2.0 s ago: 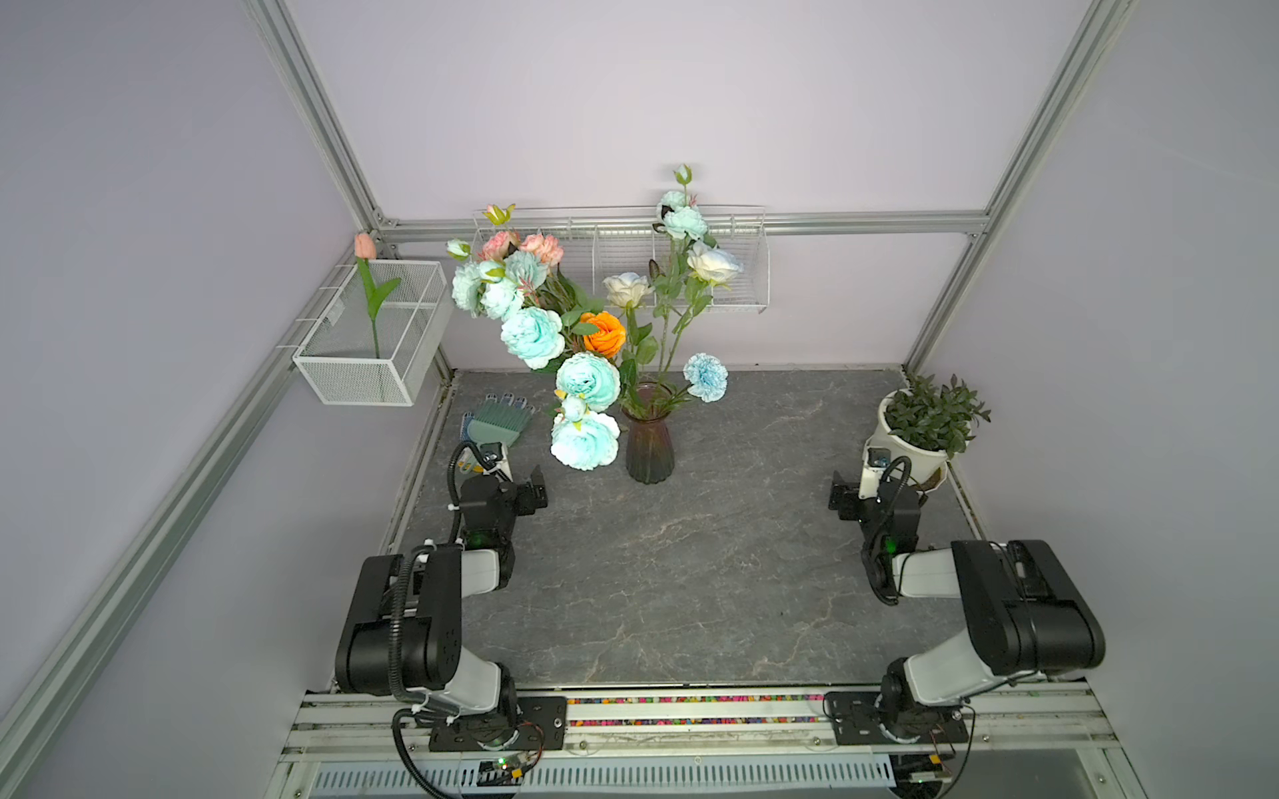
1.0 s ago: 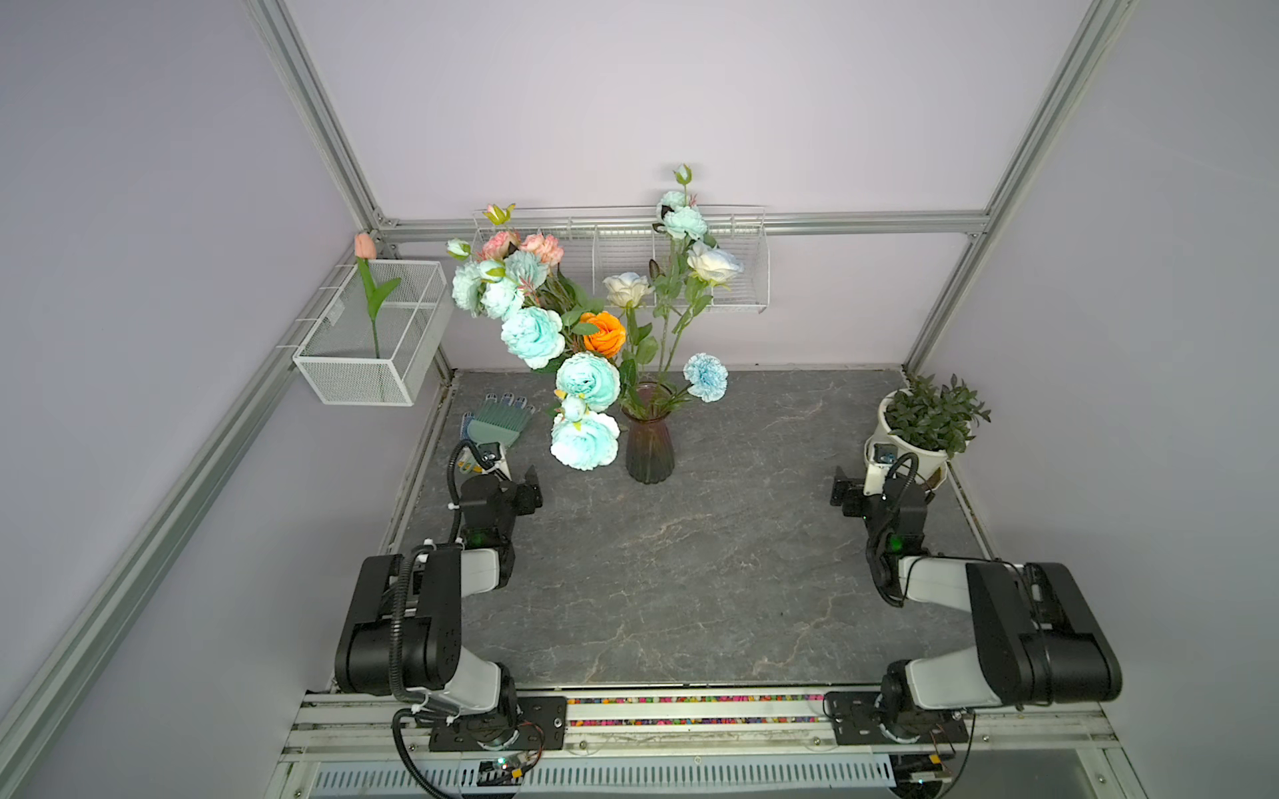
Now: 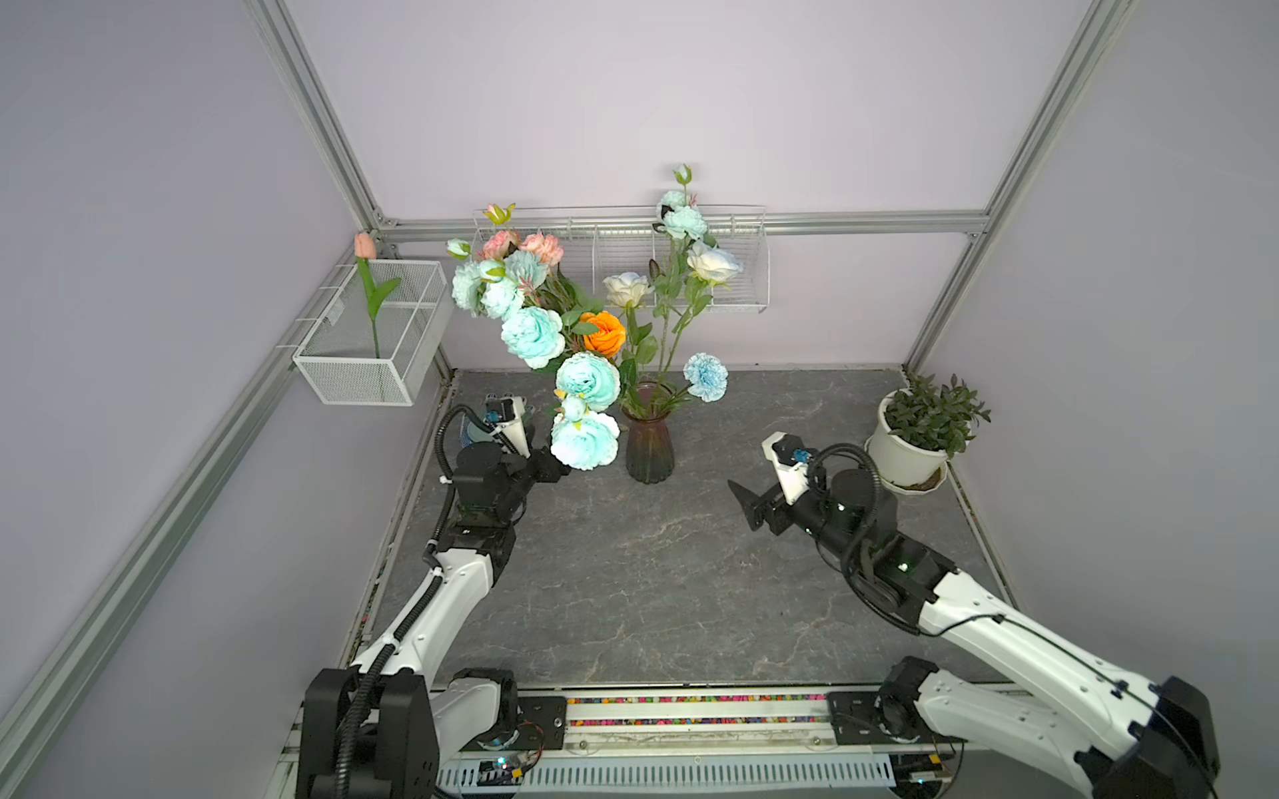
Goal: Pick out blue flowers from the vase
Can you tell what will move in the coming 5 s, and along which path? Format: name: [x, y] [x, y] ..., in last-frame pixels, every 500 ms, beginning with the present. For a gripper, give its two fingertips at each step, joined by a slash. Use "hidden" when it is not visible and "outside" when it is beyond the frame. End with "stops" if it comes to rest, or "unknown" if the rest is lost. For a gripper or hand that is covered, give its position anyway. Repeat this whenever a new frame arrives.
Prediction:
light blue peony stem: [594, 411] [594, 411] [594, 411] [594, 411] [596, 395] [601, 379] [606, 367] [636, 355] [694, 342] [777, 296] [835, 266]
light blue peony stem: [544, 336] [544, 336] [544, 336] [544, 336] [546, 334] [552, 328] [567, 312] [572, 314] [570, 313] [553, 331] [541, 344]
blue carnation: [693, 388] [693, 388] [693, 388] [693, 388] [697, 385] [701, 380] [701, 368] [701, 362] hidden hidden [699, 356]
robot's left gripper: [533, 428]/[570, 427] [541, 436]/[576, 435] [557, 423]/[589, 424] [572, 422]/[600, 423] [589, 399]/[615, 397] [607, 395]/[631, 392] stops
robot's right gripper: [730, 481]/[773, 450] [672, 470]/[713, 428] [633, 448]/[673, 407] [618, 409]/[653, 380] [620, 390]/[649, 369] [623, 382]/[642, 368] [628, 374]/[631, 372] [650, 343]/[653, 341] [682, 327]/[686, 325] [778, 305]/[783, 302] [820, 331]/[824, 331]

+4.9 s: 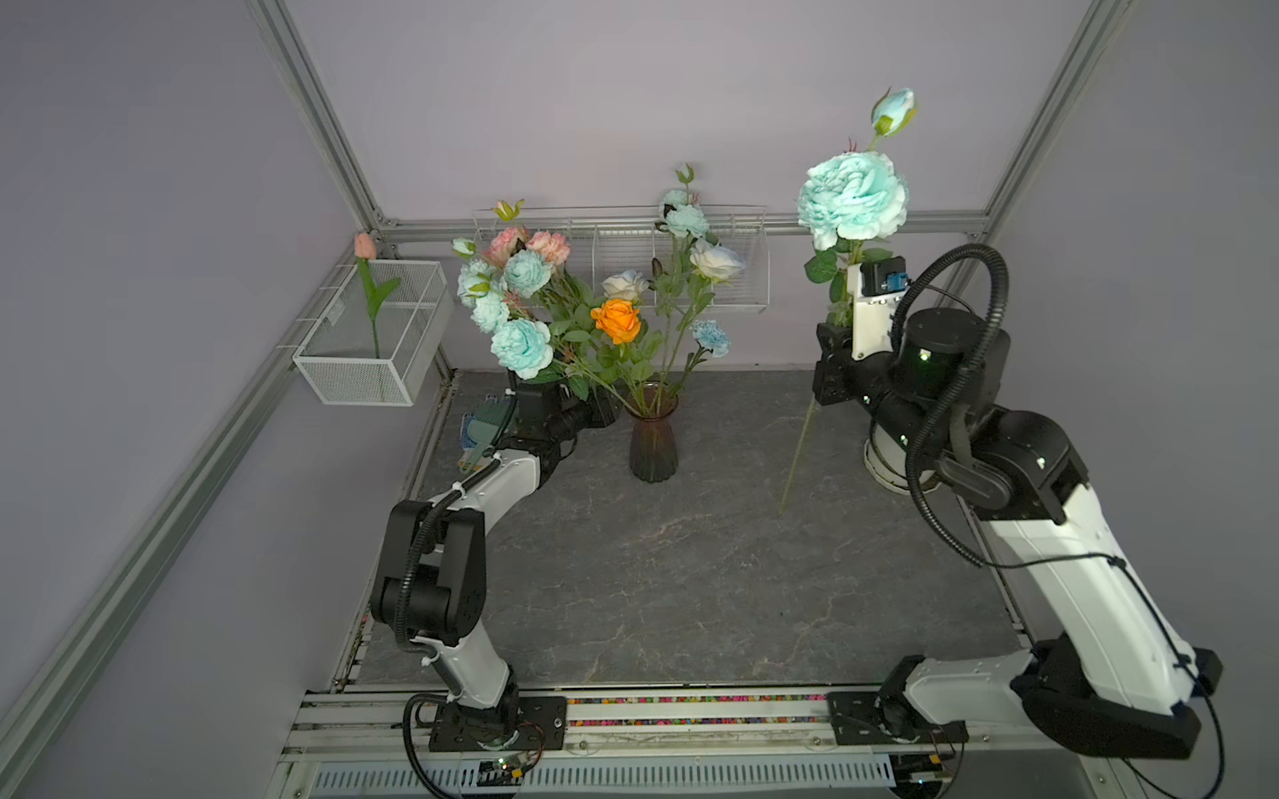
light blue peony stem: [843, 260] [808, 300] [778, 355] [763, 418] [746, 429] [720, 430] [712, 441] stops
robot's right gripper: [820, 327]/[823, 327] [788, 360]/[791, 360] [767, 393]/[769, 393] [759, 429]/[761, 429] [749, 434]/[751, 435] [719, 432]/[721, 432] [702, 438]/[721, 438] [729, 411]/[751, 411] [721, 498]/[740, 488] [650, 422]/[666, 411] [612, 392]/[624, 383]

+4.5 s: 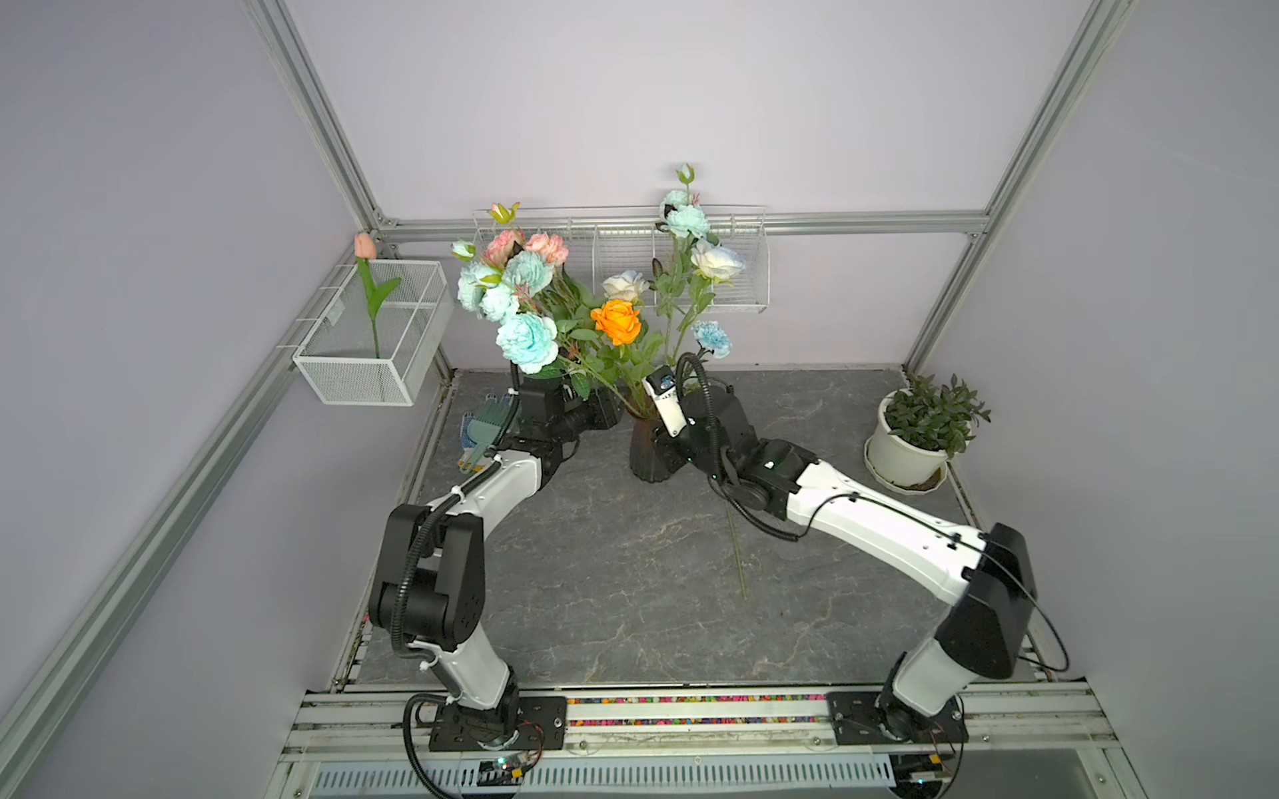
light blue peony stem: [540, 342] [537, 338] [533, 339] [548, 312] [570, 287] [668, 223] [771, 156] [863, 192] [872, 291] [819, 368] [778, 407]
light blue peony stem: [528, 298] [528, 298] [528, 298] [549, 284] [576, 267] [568, 274] [558, 284] stops
blue carnation: [699, 356] [699, 356] [699, 356] [701, 378] [701, 393] stops
robot's right gripper: [650, 422]/[666, 411] [612, 392]/[624, 383] [599, 386]/[609, 378] [600, 374]/[603, 372] [612, 366]/[614, 365] [623, 327]/[626, 325] [715, 253]/[719, 251] [805, 291]/[809, 289] [840, 376]/[843, 376] [811, 424]/[813, 424] [776, 433]/[778, 434]

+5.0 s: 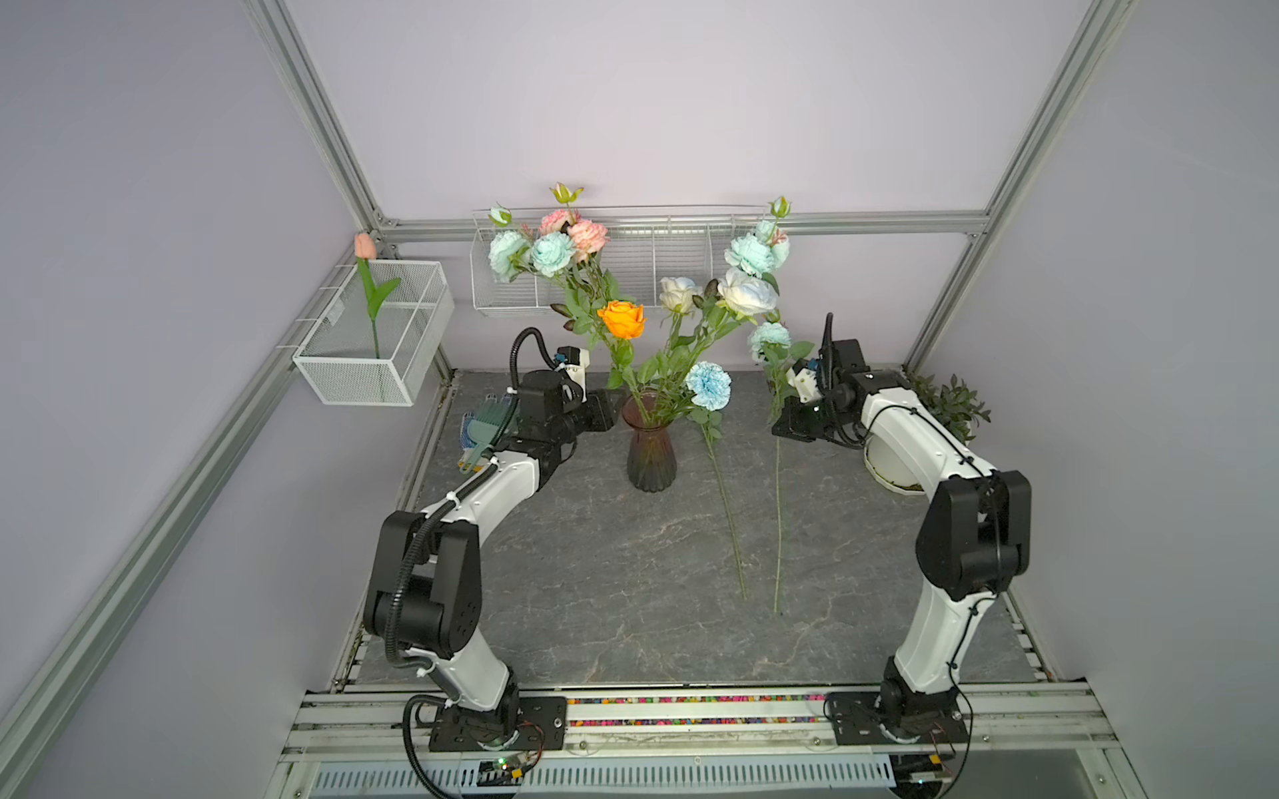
light blue peony stem: [775, 407] [749, 416] [743, 421] stops
robot's right gripper: [774, 432]/[776, 432] [744, 429]/[746, 429] [740, 427]/[742, 427] [733, 431]/[744, 431] [738, 418]/[759, 415] [764, 440]/[789, 431] [700, 441]/[721, 423] [583, 357]/[600, 342] [595, 345]/[612, 330] stops

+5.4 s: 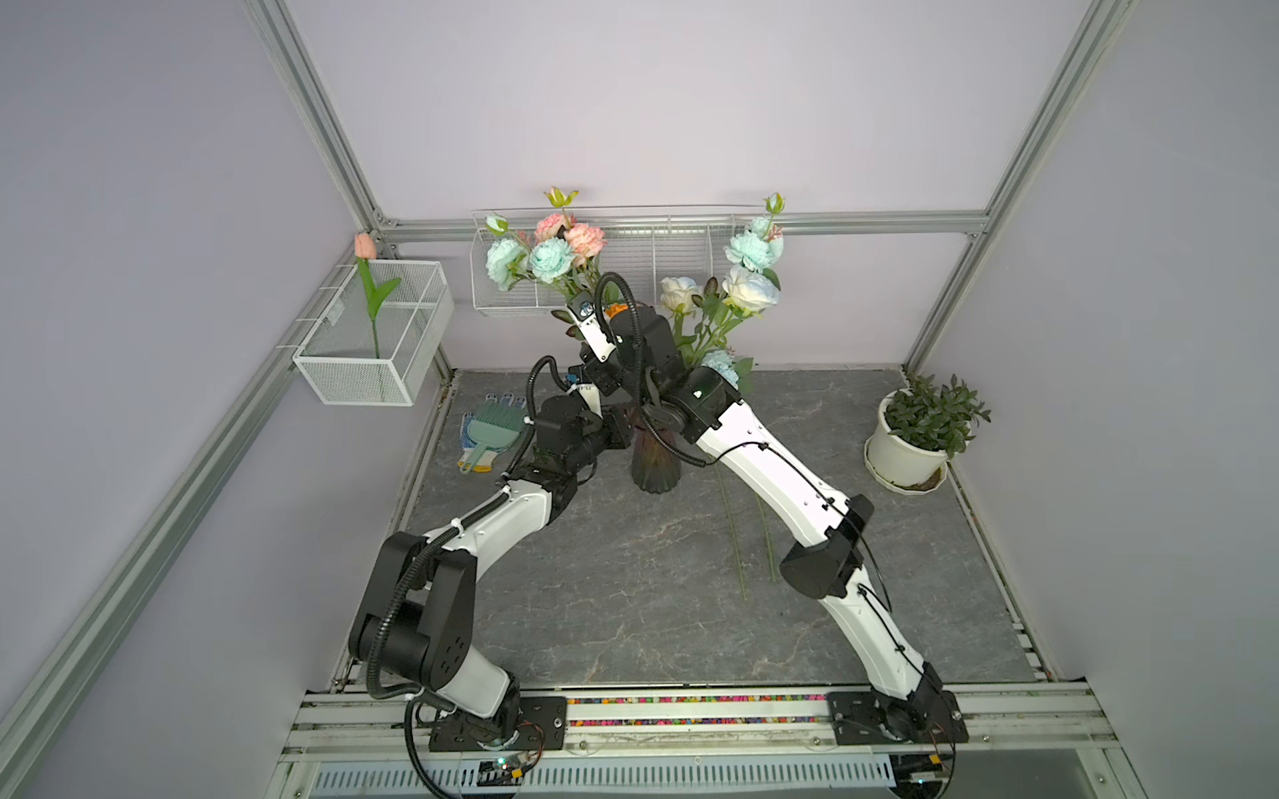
light blue peony stem: [554, 288] [554, 288] [548, 297] [554, 283] [604, 227] [694, 190] [838, 176] [935, 207] [946, 292] [869, 380] [818, 398]
robot's right gripper: [586, 343]/[605, 328] [584, 339]/[603, 324] [596, 333]/[599, 331] [606, 322]/[609, 319] [629, 283]/[633, 281] [682, 253]/[687, 250] [754, 228]/[760, 224] [898, 231]/[904, 229] [880, 379]/[884, 378] [850, 419]/[853, 419] [813, 397]/[816, 398]

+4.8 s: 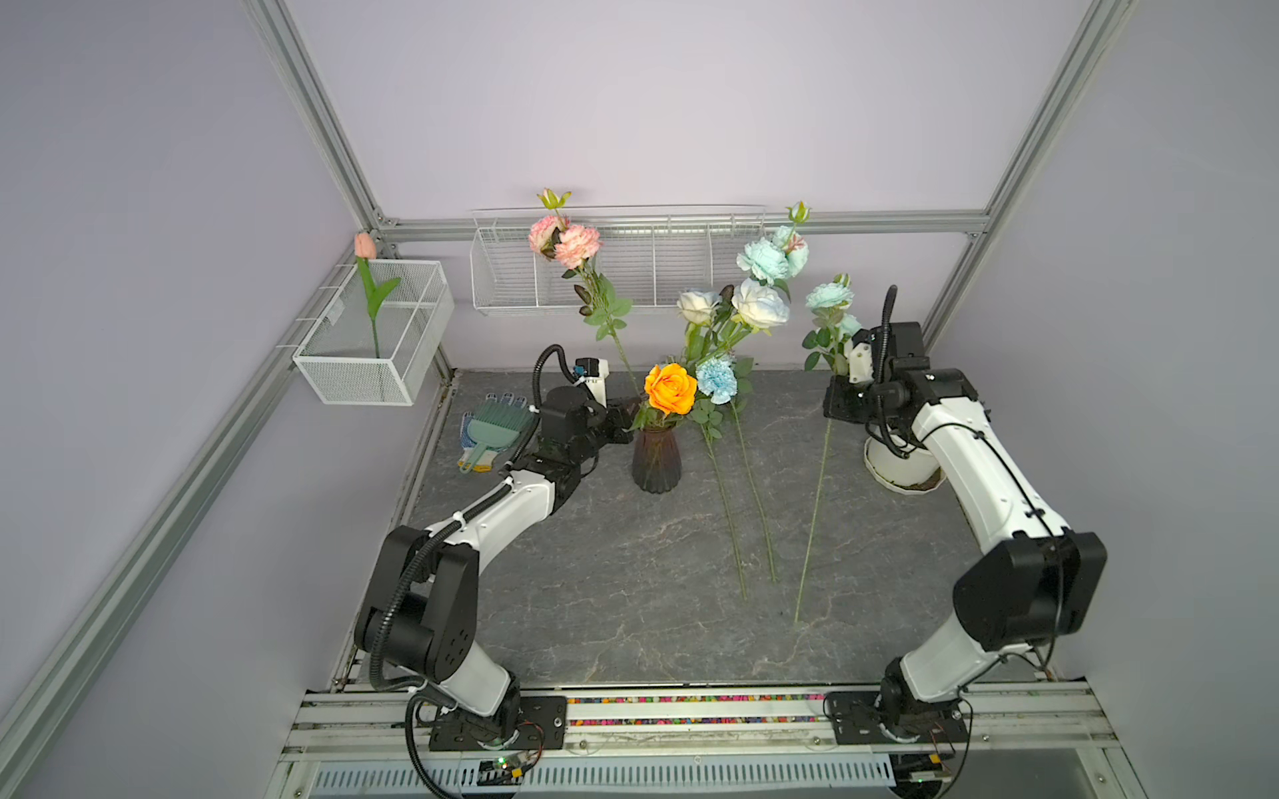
light blue peony stem: [829, 388] [801, 414] [784, 404] [765, 424] [751, 437] stops
robot's right gripper: [826, 405]/[829, 405] [797, 412]/[800, 412] [781, 397]/[783, 397] [761, 428]/[764, 428] [748, 427]/[774, 427] [770, 420]/[803, 417] [719, 459]/[746, 448] [696, 416]/[720, 408] [685, 399]/[707, 393] [686, 395]/[696, 392] [699, 381]/[703, 379]

